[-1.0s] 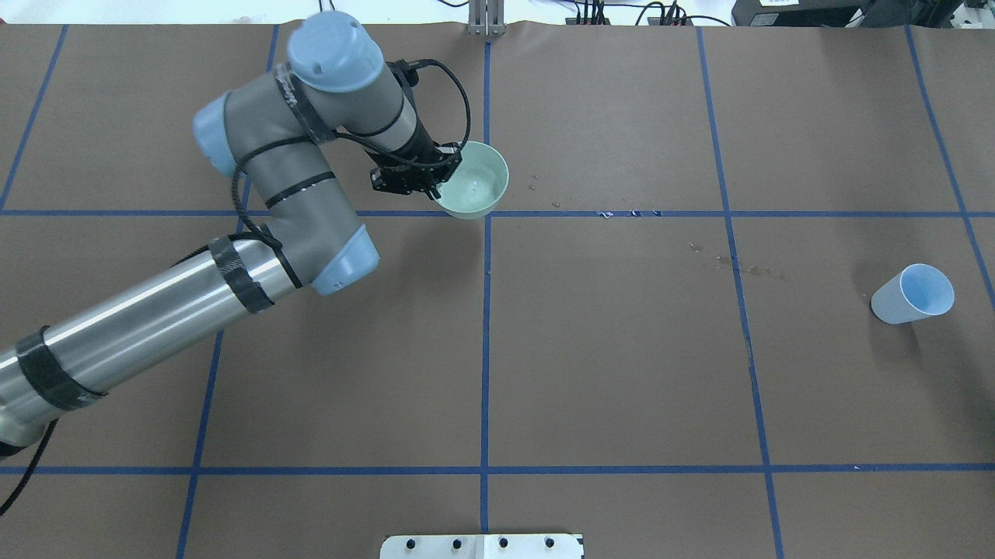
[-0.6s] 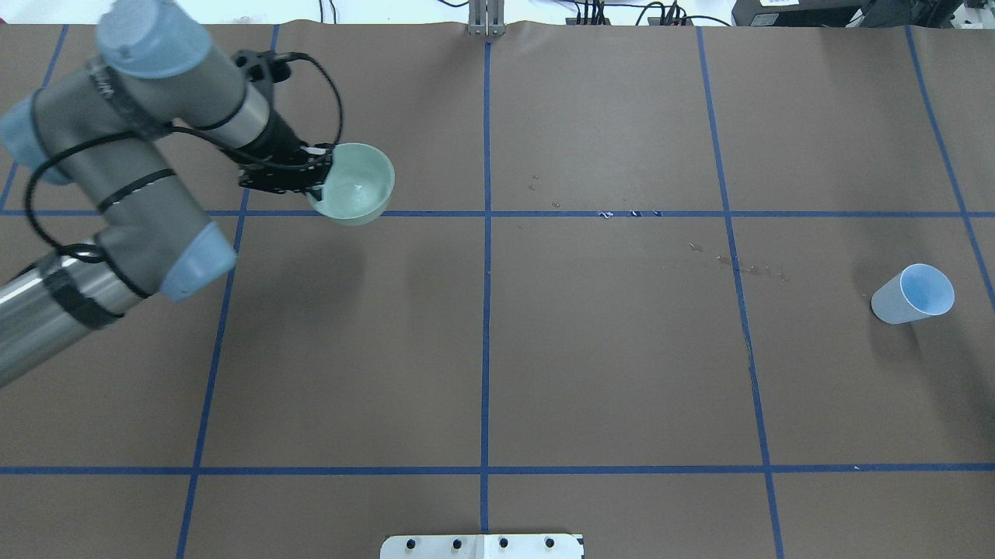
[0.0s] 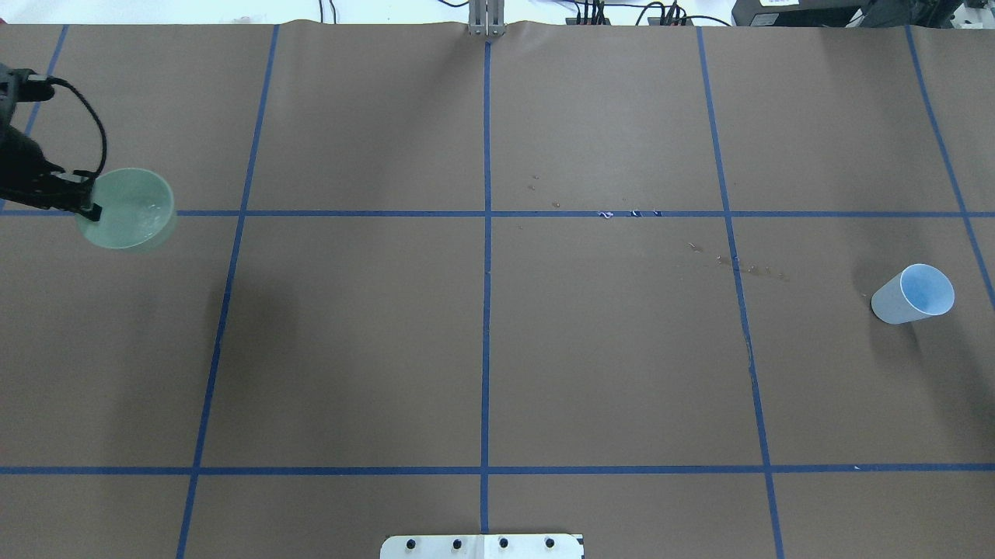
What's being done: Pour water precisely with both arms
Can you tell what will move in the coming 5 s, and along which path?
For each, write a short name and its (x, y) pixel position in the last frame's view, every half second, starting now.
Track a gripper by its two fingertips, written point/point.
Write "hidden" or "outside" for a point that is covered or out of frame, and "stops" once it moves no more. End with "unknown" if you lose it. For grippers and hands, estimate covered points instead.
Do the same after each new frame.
pale green bowl: (127, 210) (39, 258) (45, 274) (81, 278) (103, 287) (114, 292) stops
robot's left gripper: (94, 216)/(96, 216) (0, 265)/(2, 265) (1, 277)/(3, 277) (54, 288)/(56, 288) (81, 297)/(83, 297) (58, 291)/(106, 283) outside/(20, 228) outside outside stops

